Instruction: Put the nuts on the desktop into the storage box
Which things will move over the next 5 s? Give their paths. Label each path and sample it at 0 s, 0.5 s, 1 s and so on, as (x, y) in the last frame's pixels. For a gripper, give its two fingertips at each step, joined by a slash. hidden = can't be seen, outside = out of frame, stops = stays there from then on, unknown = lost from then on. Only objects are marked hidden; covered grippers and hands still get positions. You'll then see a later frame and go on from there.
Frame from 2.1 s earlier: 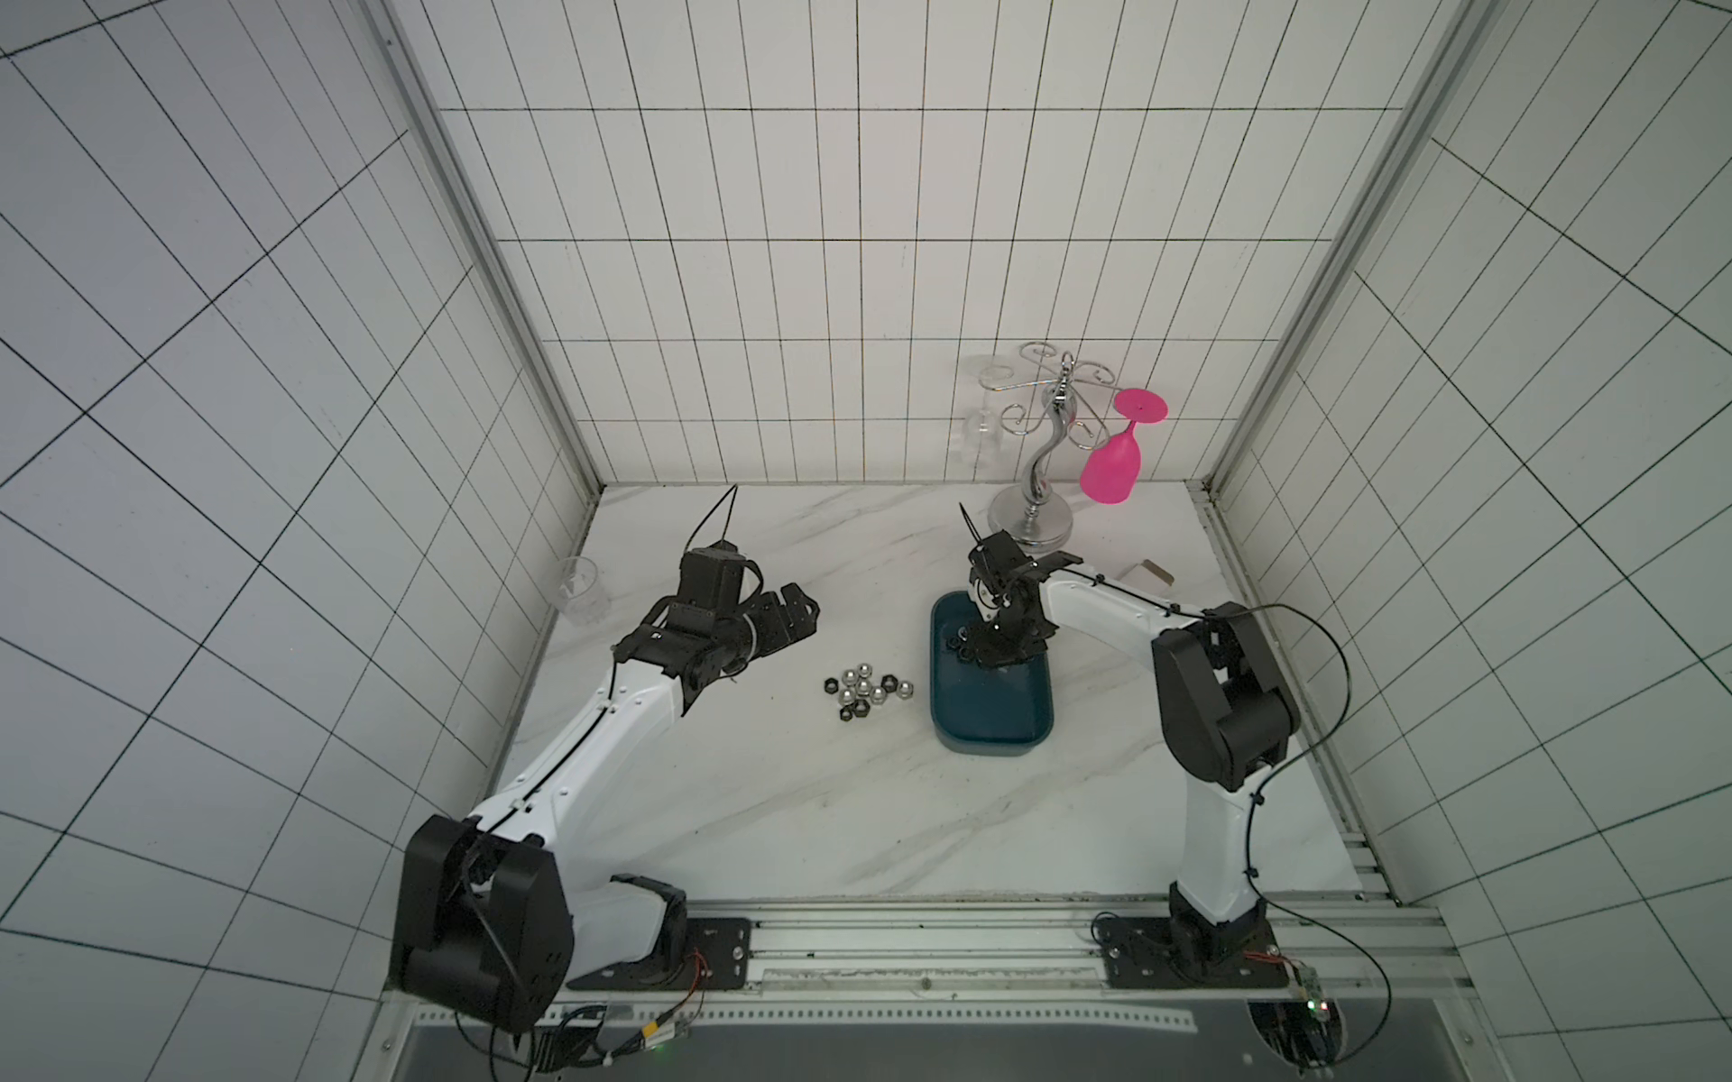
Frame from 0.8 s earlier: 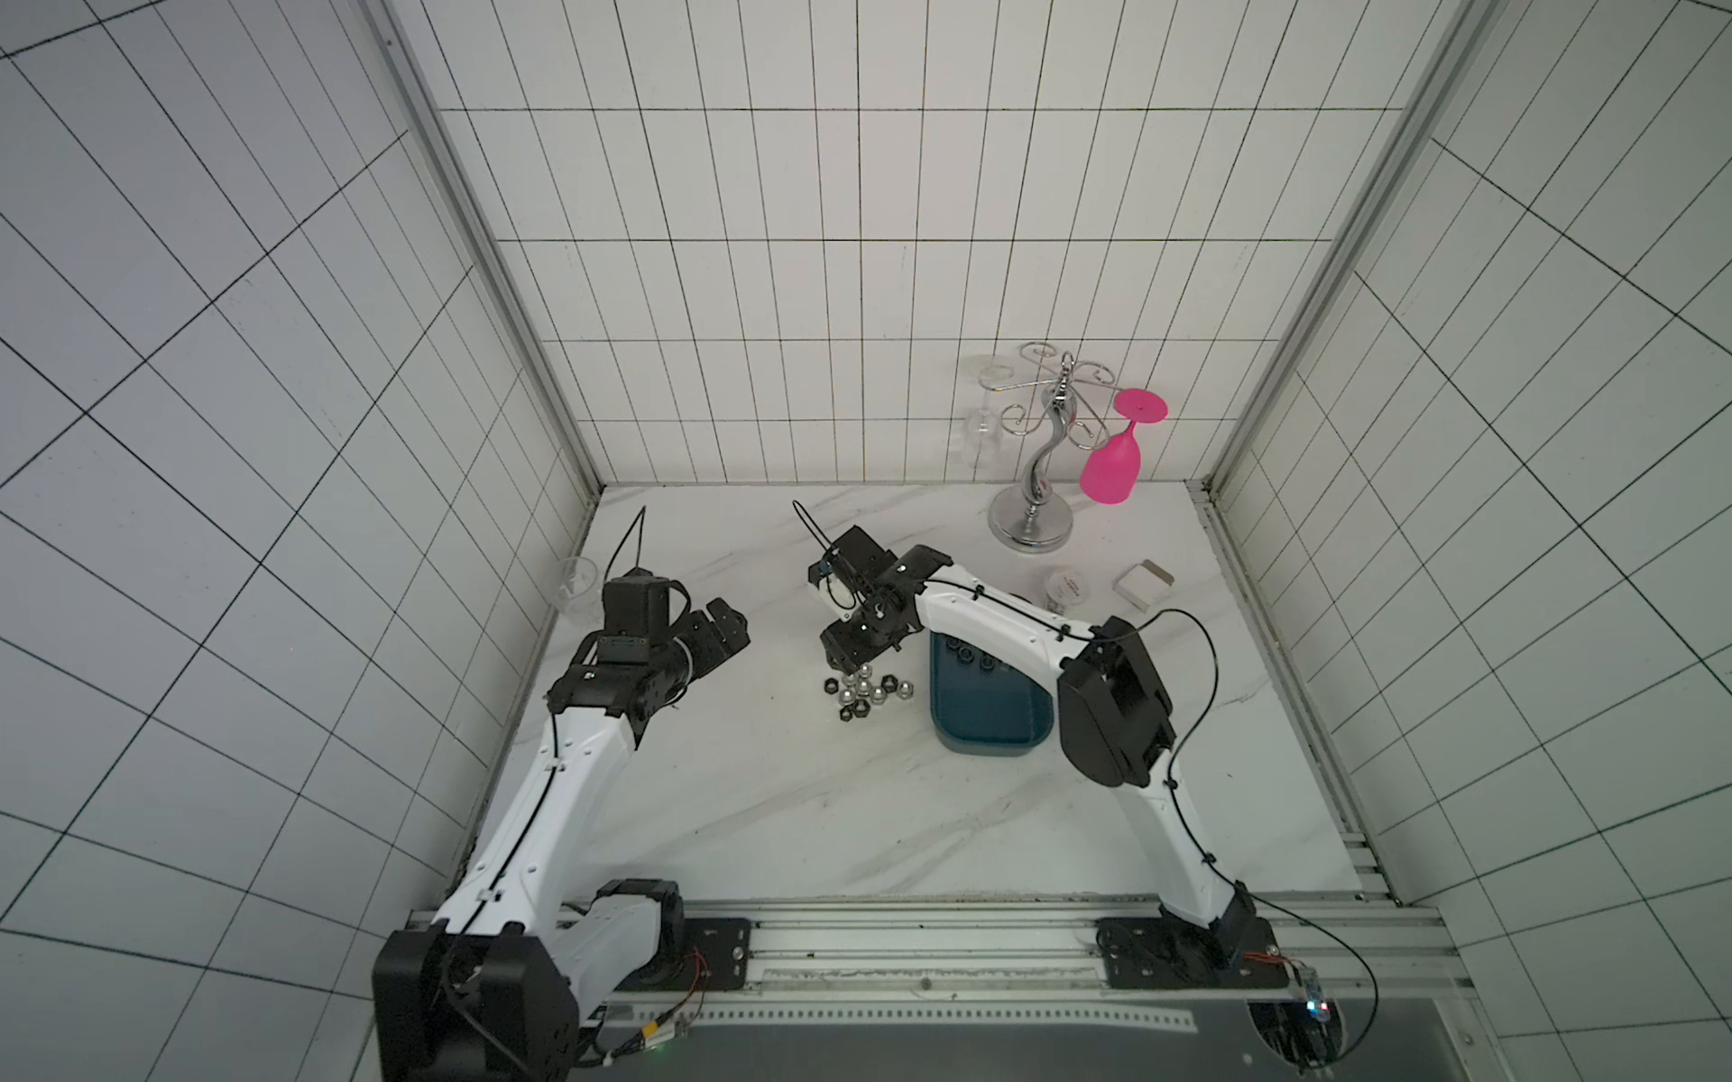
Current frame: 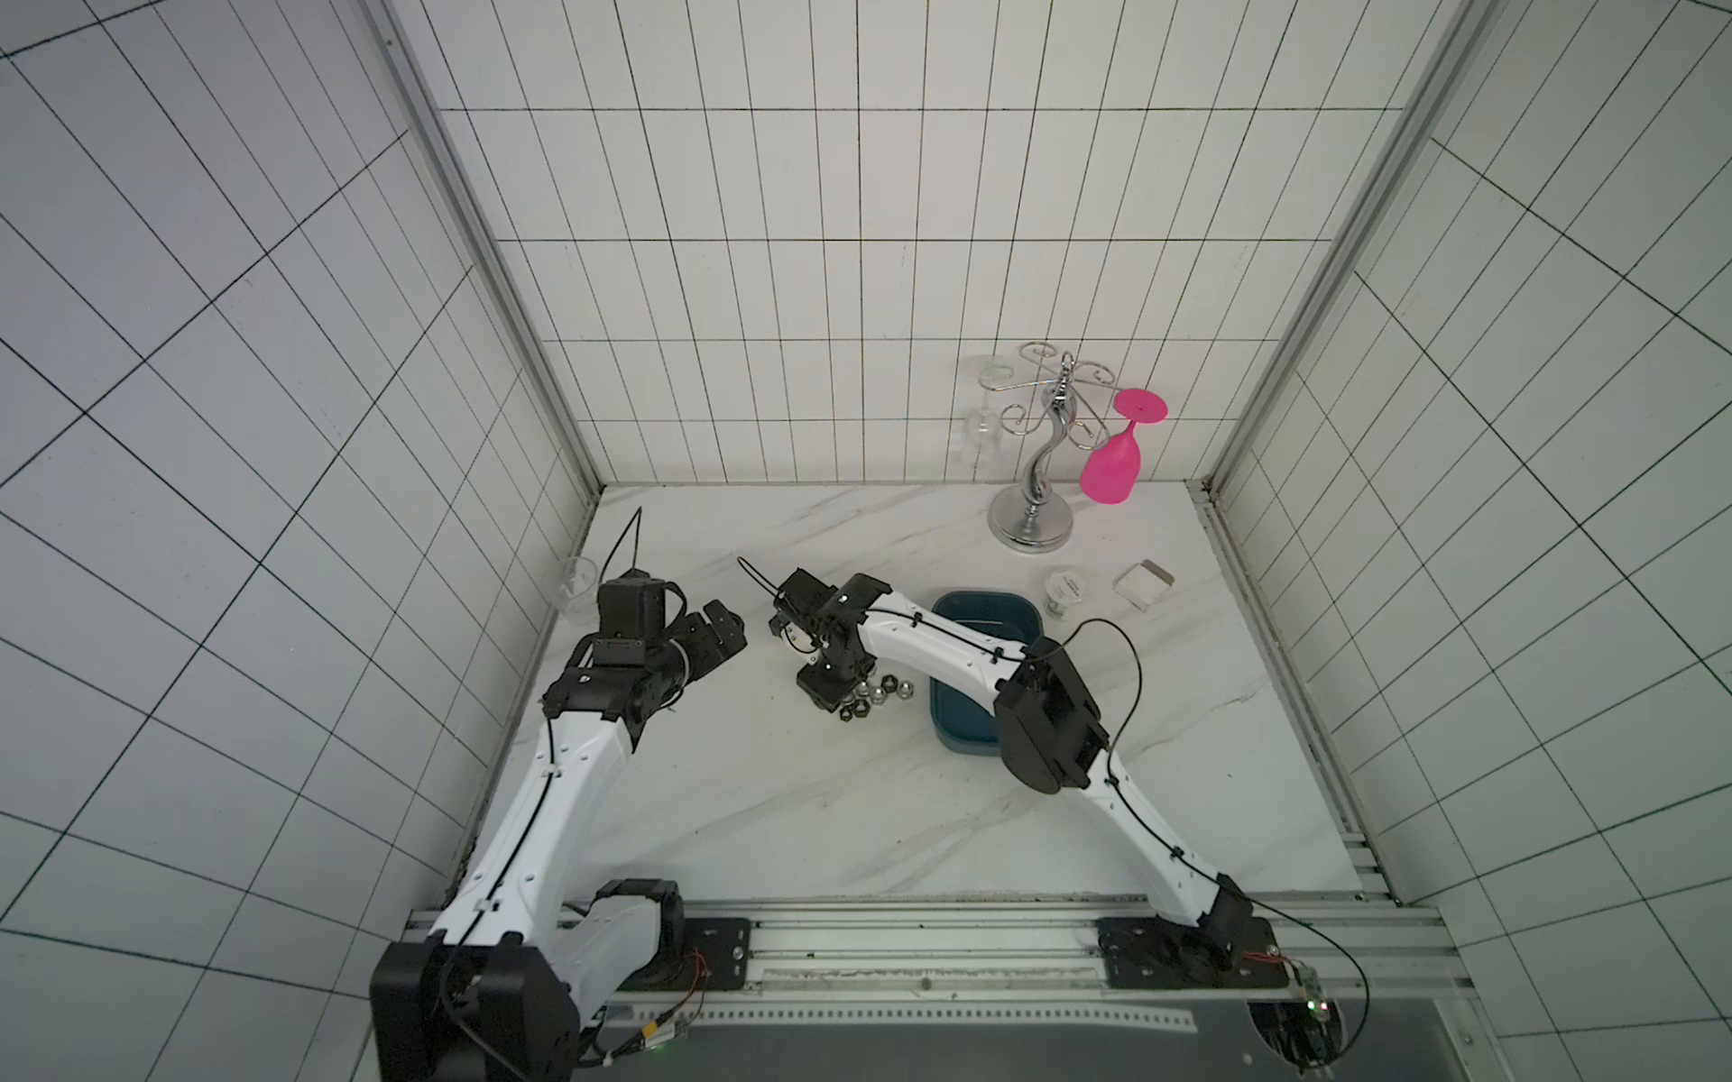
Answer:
robot's left gripper: (686, 661)/(740, 622) (688, 661)/(741, 623) (734, 650)/(787, 619) (779, 651)/(834, 625) (777, 645)/(832, 619) (773, 645)/(830, 620) (746, 645)/(803, 616) (724, 643)/(780, 610) (721, 645)/(777, 612) (714, 648)/(770, 615) (742, 644)/(797, 615)
robot's right gripper: (819, 705)/(841, 682) (824, 693)/(833, 684) (880, 621)/(892, 615) (989, 681)/(1001, 679) (989, 677)/(1001, 676) (973, 657)/(998, 652) (919, 652)/(946, 637) (895, 690)/(918, 670) (892, 703)/(914, 683) (896, 699)/(907, 689) (971, 612)/(986, 608)

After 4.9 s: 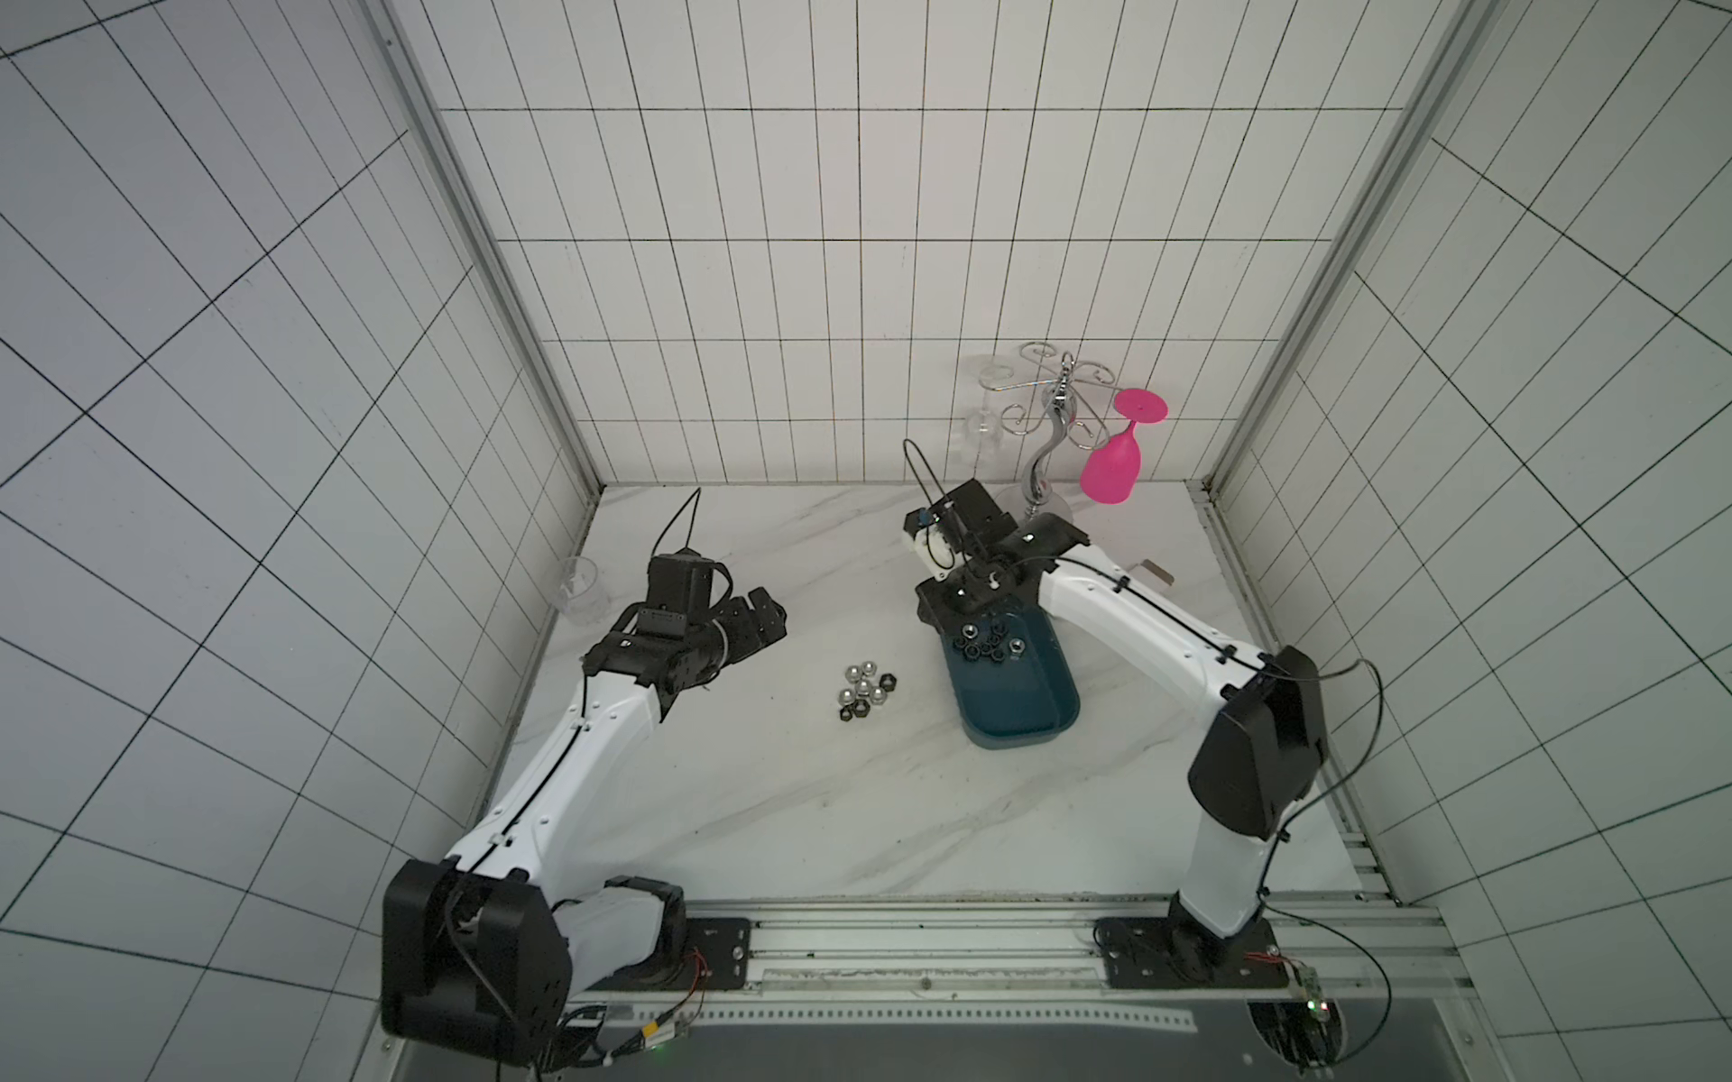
robot's right gripper: (924, 617)/(937, 610) (1008, 667)/(1022, 665) (1004, 675)/(1018, 674) (996, 645)/(1024, 640) (908, 688)/(935, 668) (895, 708)/(919, 686) (879, 697)/(901, 677) (884, 681)/(893, 673) (993, 626)/(1006, 622) (998, 679)/(1011, 677) (986, 664)/(1000, 661)

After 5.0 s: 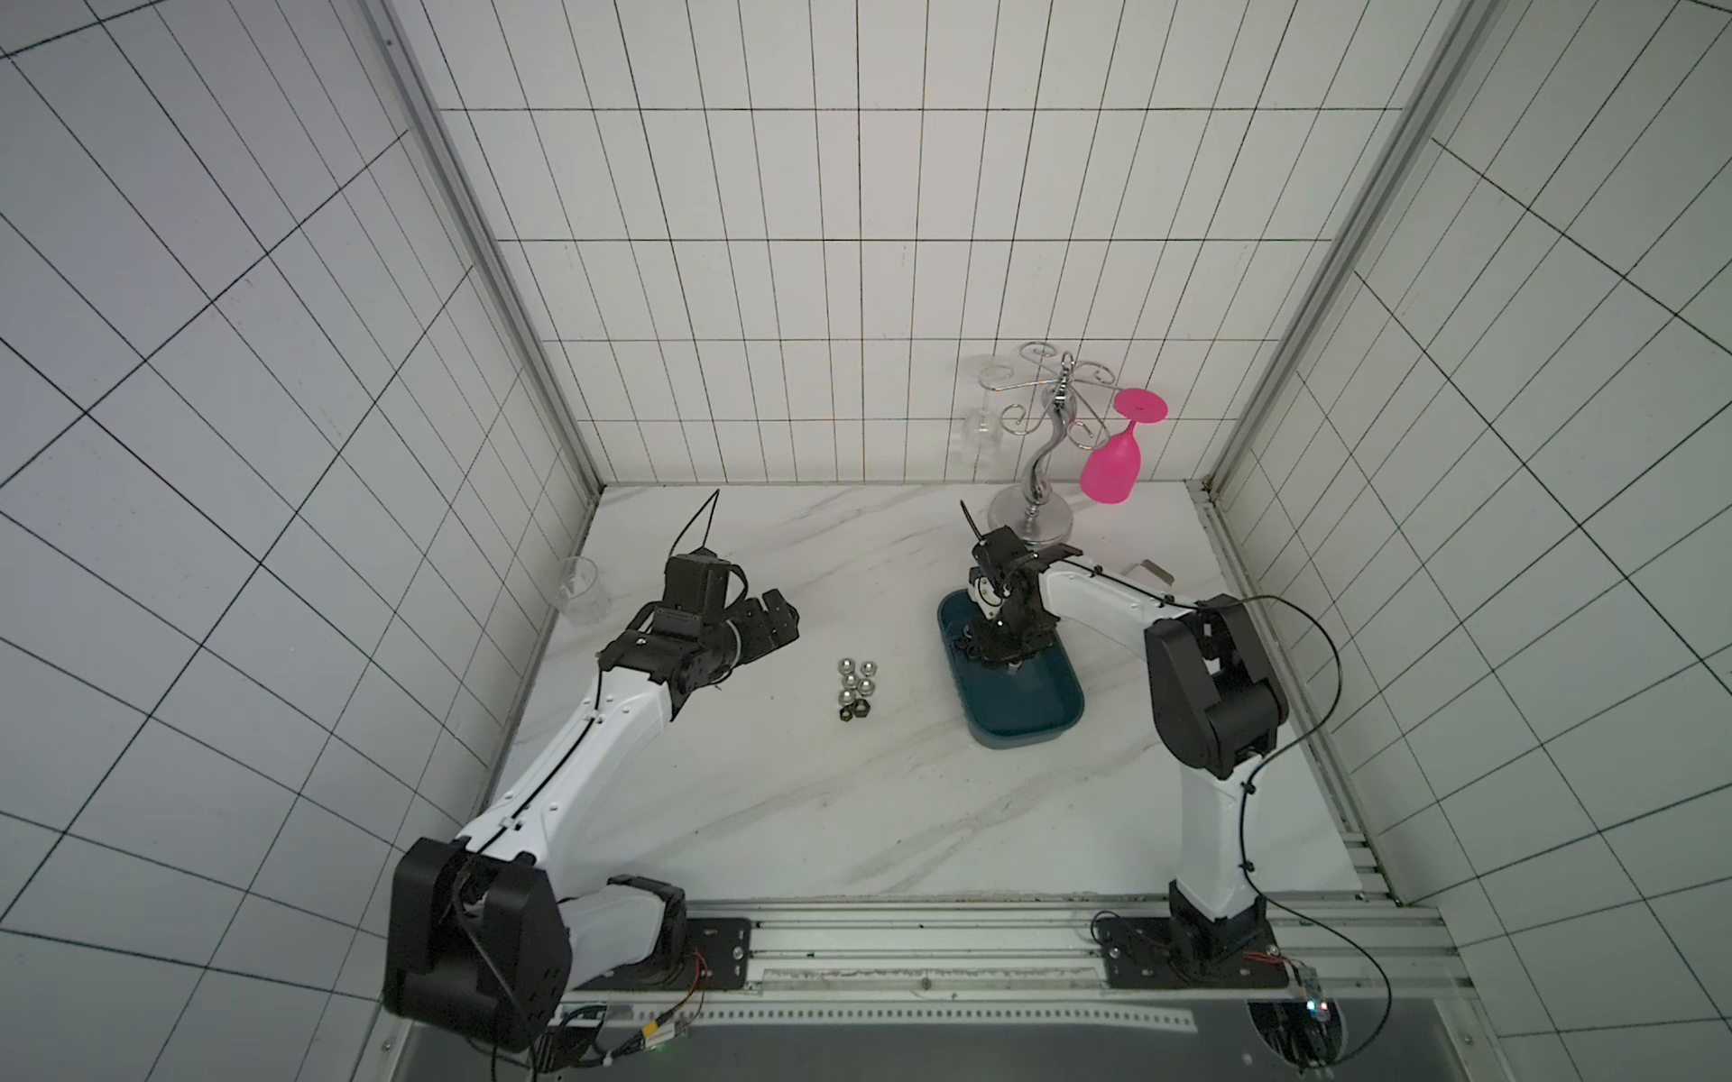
black nut: (861, 706) (861, 706) (861, 706) (861, 706) hidden hidden hidden hidden hidden (1007, 668) hidden
robot's left gripper: (740, 644)/(796, 615) (733, 645)/(789, 615) (727, 642)/(782, 611) (704, 648)/(761, 615) (691, 650)/(748, 615) (686, 660)/(742, 624) (699, 661)/(752, 625) (736, 658)/(789, 626) (730, 660)/(785, 629) (728, 659)/(784, 628) (697, 658)/(753, 622)
robot's right gripper: (986, 664)/(1000, 661) (977, 642)/(1003, 636) (890, 685)/(916, 669) (870, 716)/(897, 700) (847, 713)/(874, 695) (849, 703)/(863, 694) (871, 678)/(883, 671) (1008, 670)/(1022, 668) (1001, 682)/(1014, 680) (996, 655)/(1026, 650) (872, 677)/(903, 660)

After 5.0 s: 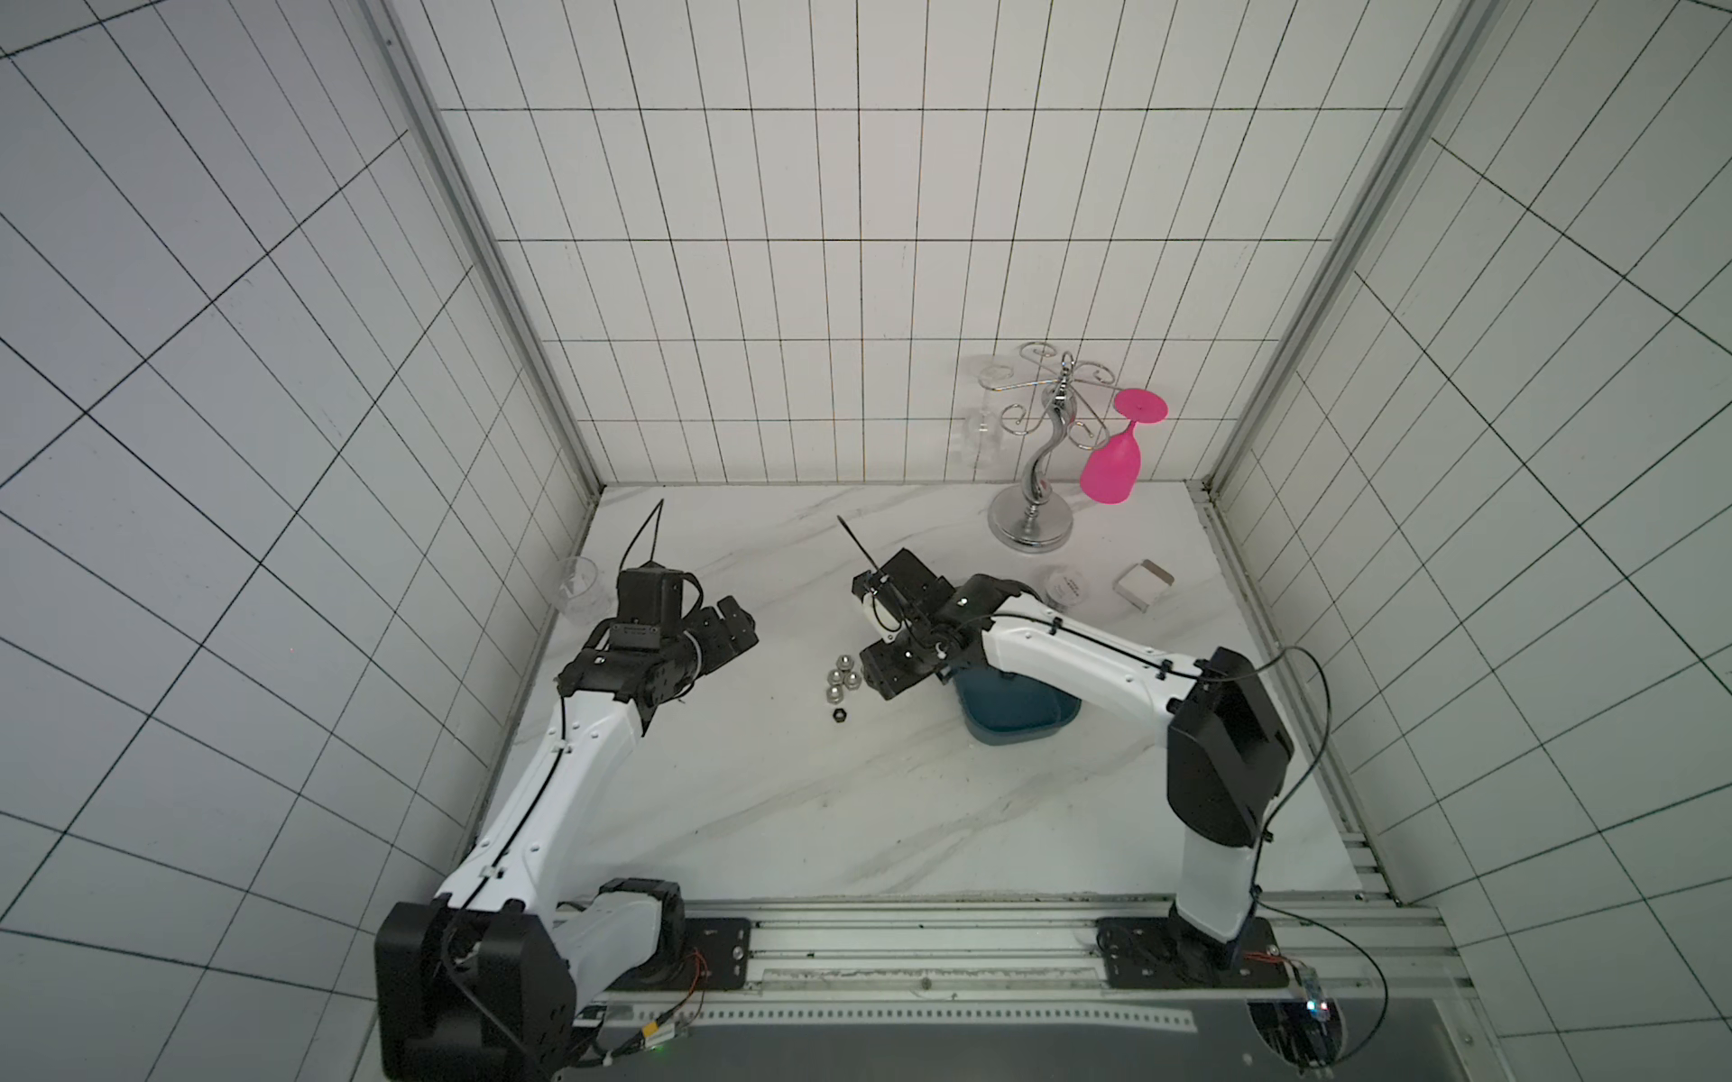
silver nut: (852, 679) (852, 679) hidden hidden hidden hidden hidden hidden (985, 668) (985, 668) hidden
robot's right gripper: (872, 677)/(903, 661) (863, 702)/(891, 685) (845, 685)/(870, 669) (841, 685)/(864, 671) (844, 682)/(857, 675) (869, 638)/(882, 631) (992, 667)/(1006, 663) (980, 680)/(995, 676) (966, 636)/(993, 629) (850, 679)/(882, 666) (815, 694)/(848, 678)

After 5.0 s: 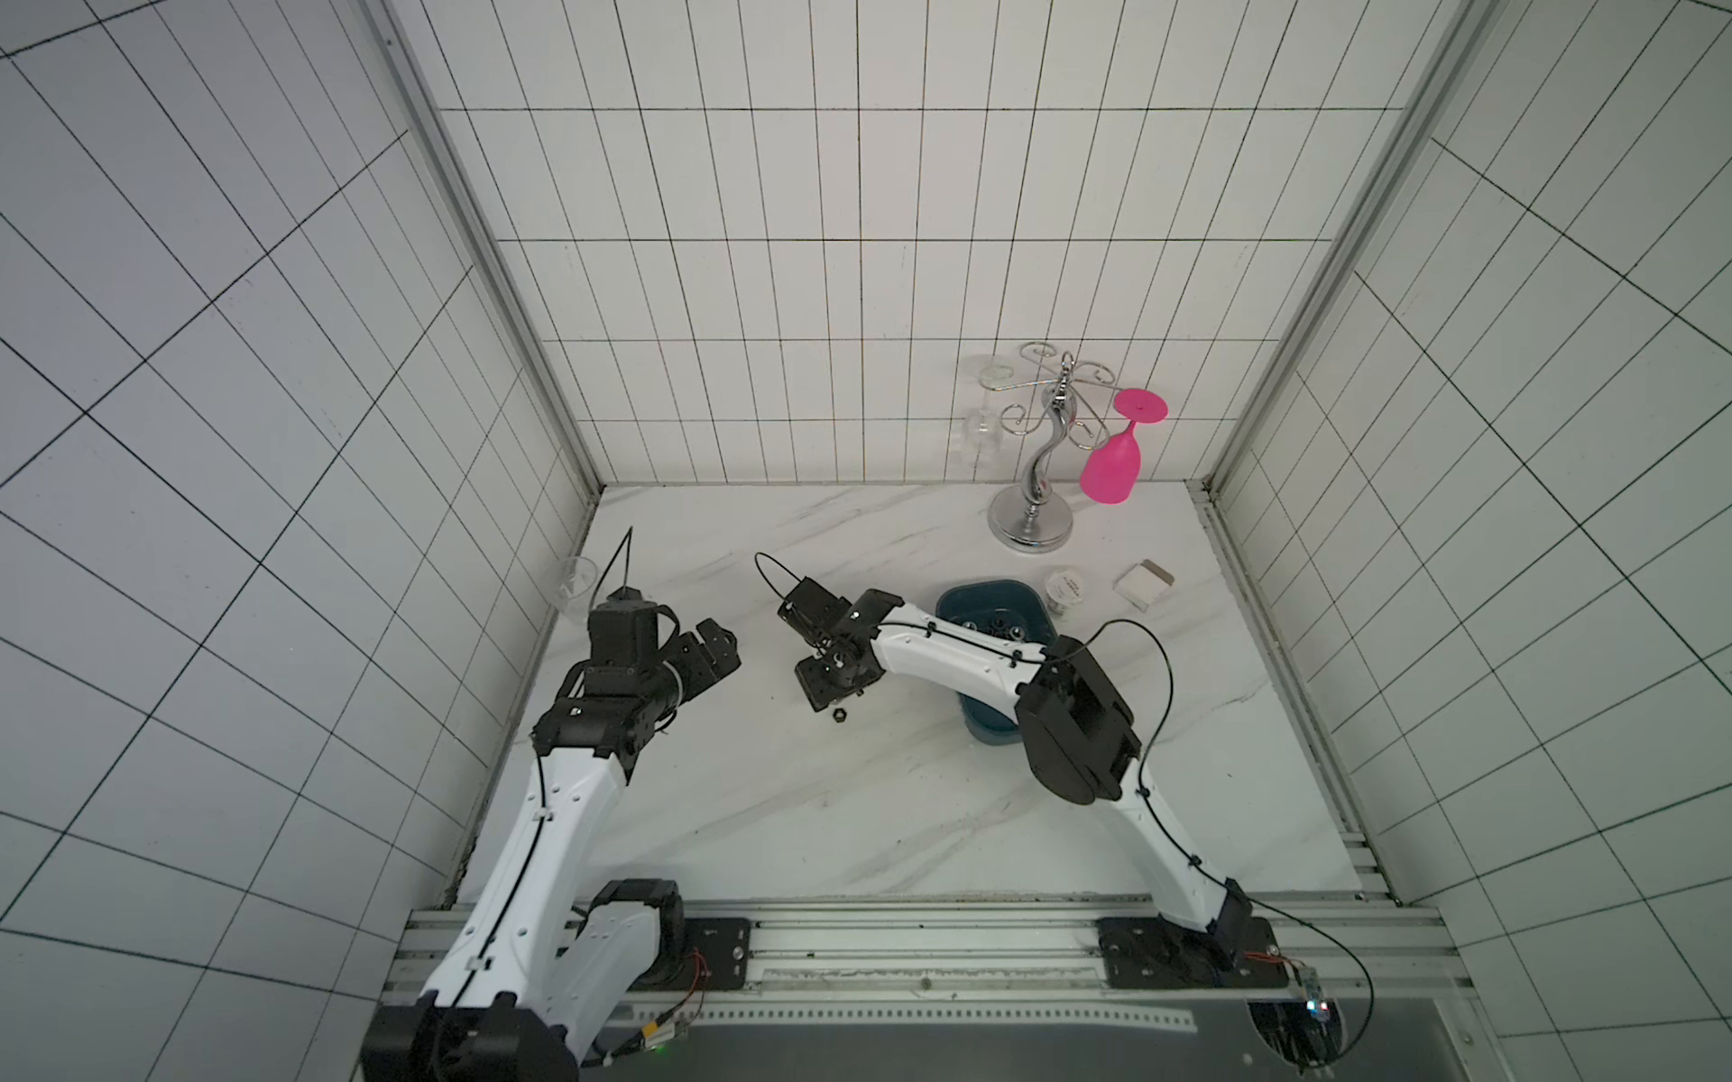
robot's right gripper: (815, 694)/(848, 678) (833, 695)/(846, 688) (903, 611)/(918, 607) (1031, 672)/(1047, 671) (1026, 677)/(1041, 676) (1009, 656)/(1038, 654) (908, 629)/(942, 619) (832, 670)/(866, 658) (820, 679)/(853, 667) (811, 680)/(842, 668) (821, 678)/(835, 672)

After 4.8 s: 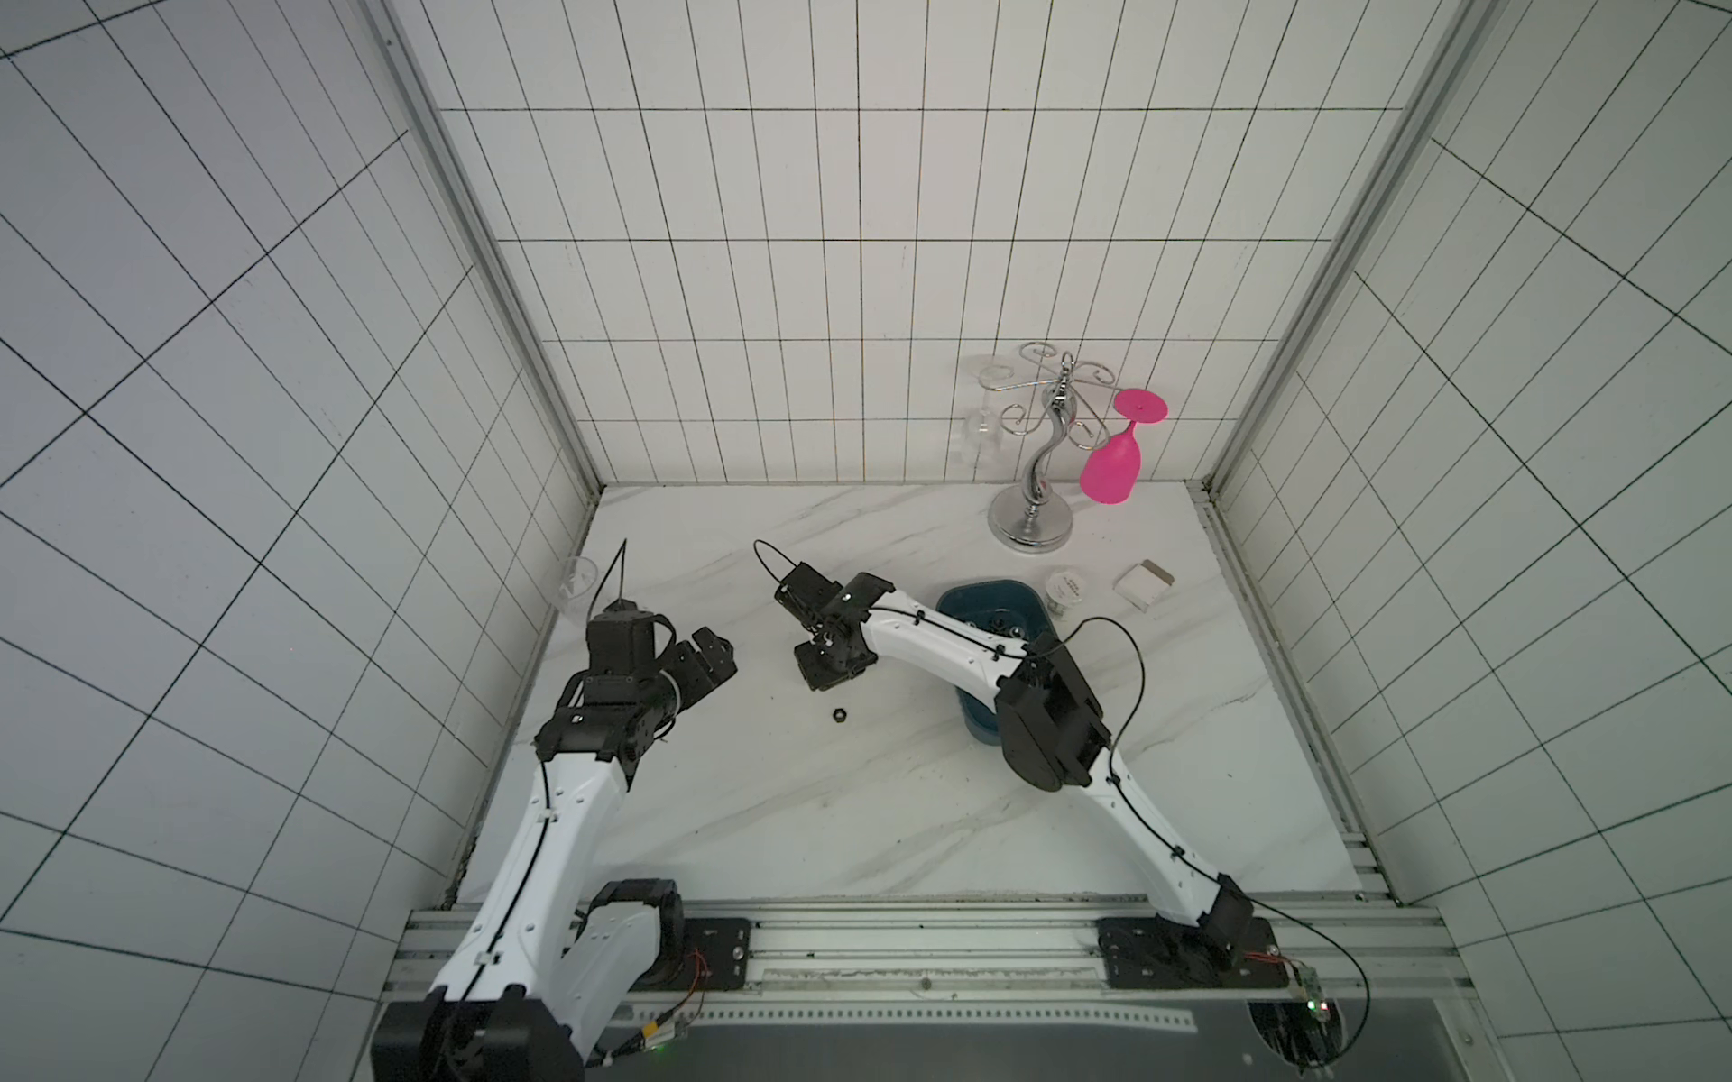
robot's left gripper: (676, 687)/(729, 647) (685, 685)/(736, 646) (710, 686)/(761, 650) (705, 690)/(758, 654) (702, 690)/(756, 654) (694, 684)/(749, 647) (675, 688)/(731, 649) (670, 695)/(727, 657) (669, 696)/(727, 659) (678, 686)/(733, 649) (711, 677)/(763, 639)
robot's right gripper: (821, 679)/(834, 674) (856, 635)/(871, 631) (1015, 683)/(1030, 682) (1016, 694)/(1031, 693) (998, 655)/(1030, 653) (888, 613)/(922, 600) (818, 645)/(847, 625) (810, 672)/(835, 651) (822, 666)/(832, 657) (872, 599)/(885, 592) (1003, 681)/(1017, 679)

